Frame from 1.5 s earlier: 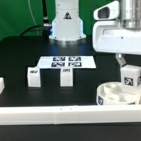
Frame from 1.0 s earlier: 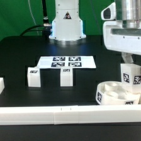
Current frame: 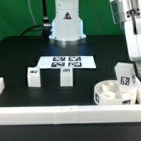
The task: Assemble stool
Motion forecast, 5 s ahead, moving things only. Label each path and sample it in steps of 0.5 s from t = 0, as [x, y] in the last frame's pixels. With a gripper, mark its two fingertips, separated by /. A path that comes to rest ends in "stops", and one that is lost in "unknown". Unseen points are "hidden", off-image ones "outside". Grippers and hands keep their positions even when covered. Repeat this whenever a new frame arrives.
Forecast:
gripper: outside [137, 63]/outside [132, 60]/outside [129, 58]/outside [129, 60]/outside [129, 65]/outside [126, 68]/[139, 61] [128, 72]/[134, 65] [127, 76]/[131, 70] [128, 75]/[132, 70] [124, 74]/[134, 71]

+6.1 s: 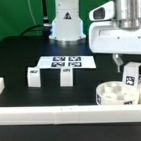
round white stool seat: [118, 95] [117, 95] [117, 94] [117, 93] stops
gripper: [125, 72]/[140, 73] [127, 72]/[139, 74] [129, 71]/[134, 73] [132, 71]/[132, 74] [137, 64]/[139, 70] [131, 47]/outside [126, 47]/[140, 49] [92, 45]/[108, 45] [87, 52]/[112, 51] [80, 60]/[108, 58] [73, 65]/[102, 63]

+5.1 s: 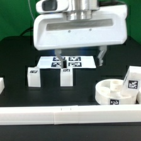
gripper: [68, 67]/[96, 65] [52, 72]/[79, 71] [46, 78]/[71, 77] [51, 78]/[76, 77] [57, 75]/[81, 75] [60, 75]/[83, 73] [56, 72]/[79, 73] [54, 75]/[77, 75] [54, 76]/[76, 76] [55, 76]/[77, 76] [60, 77]/[72, 77]

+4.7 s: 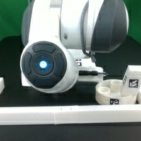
white tagged stool leg: hidden hidden [69, 61] [69, 62] [74, 65] [81, 67] [82, 71] [95, 70] [107, 69] [106, 72] [105, 76]
gripper: [57, 77]/[76, 77] [60, 77]/[72, 77] [64, 60]/[76, 61] [64, 63]/[77, 63] [67, 64]/[81, 65] [74, 62]/[88, 62] [75, 63]/[90, 63] [92, 61]/[107, 61] [100, 61]/[115, 61] [100, 63]/[115, 63] [99, 67]/[114, 67]

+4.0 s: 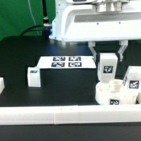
white tagged stool leg: [107, 69] [106, 72] [105, 76] [105, 78] [104, 78] [103, 79] [102, 79] [102, 80] [102, 80] [102, 80] [103, 80]
gripper: [100, 61]/[115, 61] [100, 63]/[115, 63] [99, 67]/[114, 67] [98, 70]/[112, 70] [97, 70]/[111, 70] [89, 67]/[117, 67] [85, 63]/[114, 62] [86, 64]/[115, 63] [88, 66]/[117, 65] [89, 68]/[113, 68] [95, 69]/[110, 68]

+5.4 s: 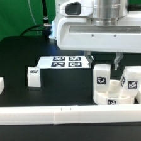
round white stool seat: [114, 94] [116, 95] [118, 96] stops
white tagged stool leg: [130, 83] [132, 84] [134, 85] stops
gripper: [96, 68]/[111, 69] [100, 67]/[112, 71] [105, 67]/[112, 72] [108, 67]/[112, 72] [112, 69]/[107, 72] [111, 69]/[102, 73] [118, 54]/[102, 59] [112, 55]/[110, 59] [105, 55]/[117, 57] [98, 57]/[124, 57] [95, 58]/[125, 57]

